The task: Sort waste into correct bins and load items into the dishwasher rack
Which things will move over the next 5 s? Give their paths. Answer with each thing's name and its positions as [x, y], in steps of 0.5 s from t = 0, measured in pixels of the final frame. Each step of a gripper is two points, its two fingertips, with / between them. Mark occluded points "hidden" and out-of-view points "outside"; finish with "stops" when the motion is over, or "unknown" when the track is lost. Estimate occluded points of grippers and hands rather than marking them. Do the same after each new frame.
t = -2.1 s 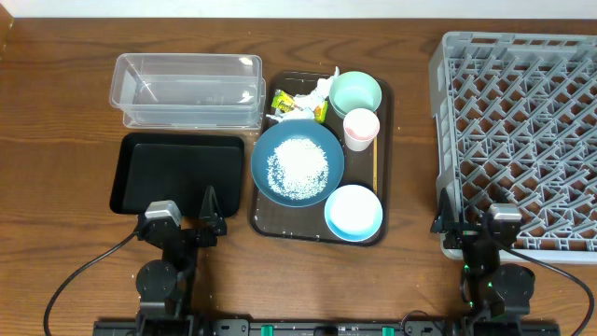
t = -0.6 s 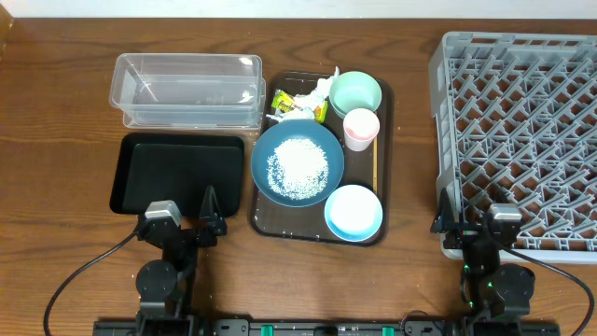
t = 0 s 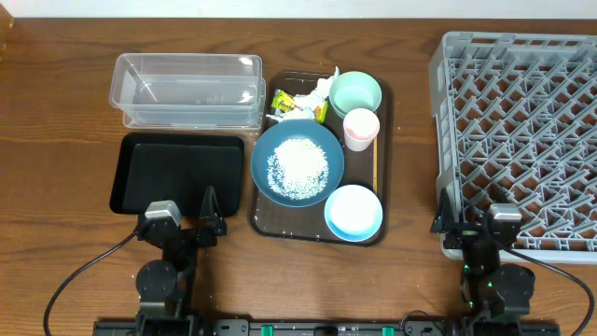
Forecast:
robot's left gripper: [167, 194]/[210, 189] [167, 194]/[210, 189] [171, 181]/[215, 182] [196, 161]/[239, 168] [264, 136]/[302, 145] [308, 140]/[347, 160] [315, 149]/[353, 166] [322, 157]/[352, 167] [321, 165]/[348, 171] [325, 171]/[348, 175] [331, 171]/[349, 176]

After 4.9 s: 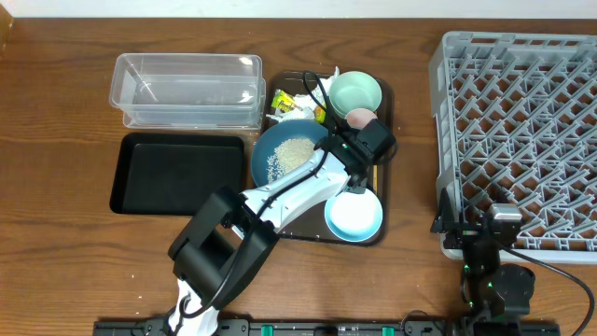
dark blue plate: [298, 162] [298, 162] [297, 162] [296, 162] [294, 160] [278, 153] [247, 144] [225, 148] [216, 149] [212, 153] [209, 153]
white rice: [298, 168] [298, 168] [297, 168] [297, 167] [294, 164] [288, 161] hidden [212, 168] [207, 166] [202, 170] [197, 174]
robot's left gripper: [331, 172]/[351, 177] [334, 171]/[346, 174] [340, 173]/[342, 174] [341, 173]/[342, 173] [339, 165]/[340, 165] [335, 153]/[336, 154] [293, 132]/[294, 132] [257, 126]/[258, 126] [244, 118]/[245, 118] [226, 123]/[227, 122] [213, 119]/[214, 118]

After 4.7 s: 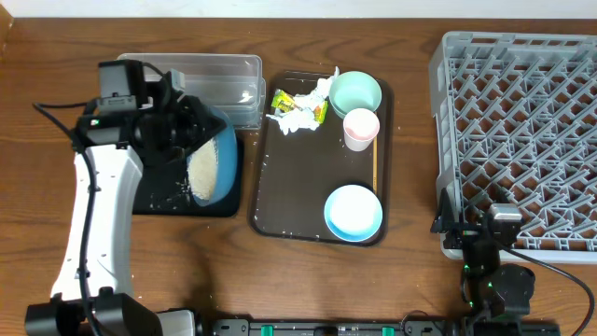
dark blue plate: [211, 155] [207, 152] [204, 148] [190, 152] [174, 163] [177, 168] [214, 160] [250, 152] [282, 148] [293, 159] [298, 168]
white rice: [201, 172] [194, 175] [188, 179] stops
robot's left gripper: [222, 123]/[222, 123] [207, 122]/[207, 122] [195, 122]/[196, 121] [178, 130]/[178, 129] [155, 140]/[155, 139] [157, 141]/[157, 141] [184, 147]/[184, 147] [279, 155]/[280, 156] [325, 162]/[326, 163] [333, 172]/[334, 172] [328, 171]/[338, 175]

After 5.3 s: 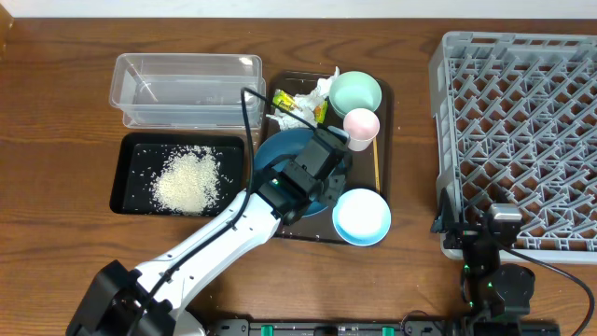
crumpled white tissue: [295, 119] hidden [295, 119] [295, 119] hidden hidden hidden hidden hidden [208, 105] [208, 105]
robot's left gripper: [322, 167]/[341, 175] [300, 99]/[339, 115] [296, 93]/[331, 107] [289, 95]/[320, 105] [291, 108]/[317, 116] [303, 117]/[304, 117] [296, 75]/[297, 75] [209, 50]/[230, 47] [244, 65]/[278, 66] [290, 82]/[320, 90] [294, 91]/[320, 100]

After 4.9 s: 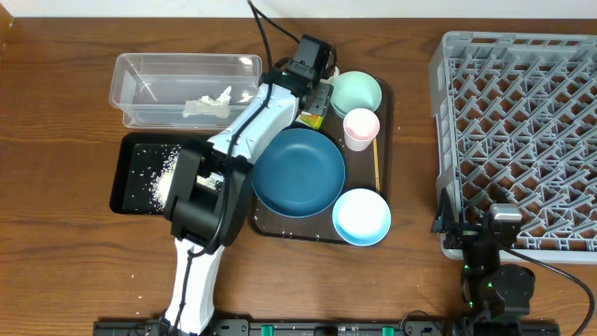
twisted white tissue: [317, 92] [317, 92] [314, 91] [297, 77] [242, 85] [205, 92] stops
robot's left gripper: [294, 89]/[320, 98] [299, 102]/[313, 107] [310, 94]/[311, 94] [288, 71]/[289, 71] [186, 79]/[208, 67] [231, 81]/[256, 72] [274, 104]/[297, 91] [273, 108]/[291, 91] [267, 114]/[284, 99] [269, 113]/[286, 98] [275, 115]/[285, 106]

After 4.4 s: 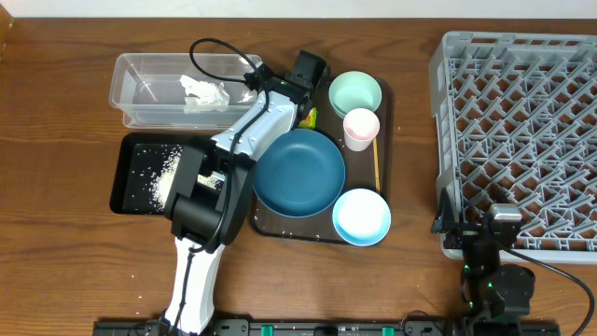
yellow-green snack wrapper: [289, 116] [292, 114] [296, 113] [299, 109] [275, 93] [235, 88] stops
robot's left gripper: [268, 112]/[285, 97] [273, 116]/[286, 105] [281, 112]/[282, 112] [287, 95]/[288, 95] [255, 69]/[256, 68] [185, 78]/[197, 59] [179, 99]/[193, 78] [105, 161]/[123, 127] [37, 220]/[34, 172] [34, 226]/[29, 177] [34, 227]/[29, 177]
robot's right gripper: [445, 185]/[495, 188] [445, 185]/[495, 188] [445, 185]/[495, 188] [445, 185]/[495, 188] [445, 185]/[495, 188] [445, 185]/[495, 188] [445, 185]/[495, 188] [445, 185]/[495, 188] [445, 185]/[495, 188] [445, 185]/[495, 188] [467, 169]/[522, 175]

